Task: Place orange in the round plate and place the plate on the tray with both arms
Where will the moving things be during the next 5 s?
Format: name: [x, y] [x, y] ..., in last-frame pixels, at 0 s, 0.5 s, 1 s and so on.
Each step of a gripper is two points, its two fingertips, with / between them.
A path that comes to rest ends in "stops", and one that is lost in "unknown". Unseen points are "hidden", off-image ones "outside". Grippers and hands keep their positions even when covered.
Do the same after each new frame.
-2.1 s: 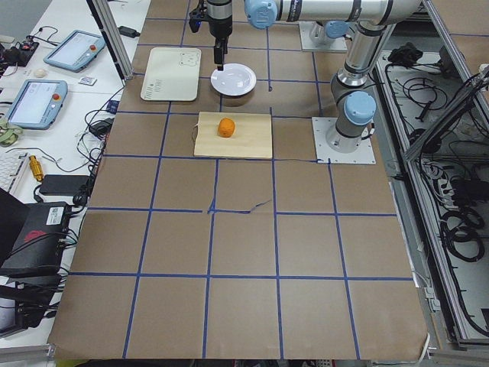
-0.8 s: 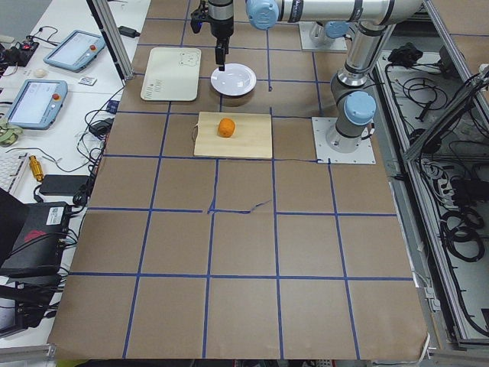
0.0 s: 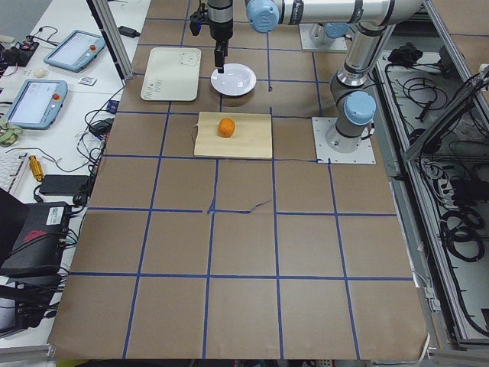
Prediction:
orange: [226, 128] [226, 128] [226, 128] [226, 128] [226, 128] [226, 128] [226, 125] [221, 109] [215, 93] [220, 83] [229, 74]
right gripper: [221, 73]/[221, 66] [221, 78]/[221, 71] [220, 84]/[220, 77] [222, 100]/[222, 92] [223, 120]/[223, 112] [223, 131]/[224, 121] [225, 132]/[226, 121] [222, 116]/[222, 105] [219, 100]/[218, 90] [224, 88]/[223, 79] [232, 80]/[230, 71]

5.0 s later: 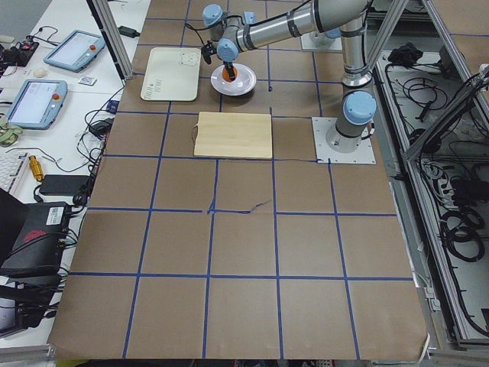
orange: [229, 74] [228, 76] [228, 78] [228, 80] [231, 81] [231, 81] [231, 81] [230, 81] [217, 79] [192, 74] [167, 69]
white round plate: [233, 80] [233, 80] [233, 80] [233, 80] [233, 80] [233, 80] [232, 80] [232, 80] [220, 77] [197, 73] [175, 69]
right gripper: [232, 80]/[231, 70] [221, 83]/[221, 74] [210, 86]/[211, 78] [202, 88]/[204, 81] [204, 85]/[207, 78] [205, 81]/[209, 74] [207, 80]/[210, 73] [209, 79]/[212, 72] [211, 79]/[213, 72] [213, 80]/[215, 73] [215, 81]/[217, 74]
left gripper: outside outside outside outside [230, 58]/[230, 51] [230, 69]/[231, 63] [230, 70]/[231, 65] [231, 71]/[231, 67] [220, 69]/[221, 66] [199, 65]/[201, 62] [179, 61]/[180, 58]

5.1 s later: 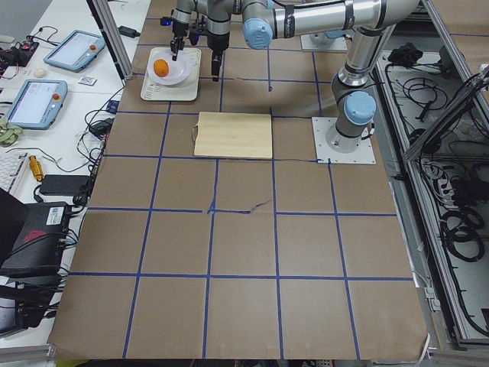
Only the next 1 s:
left gripper: [174, 60]/[176, 57] [175, 57]/[178, 53] [180, 42]/[186, 37]

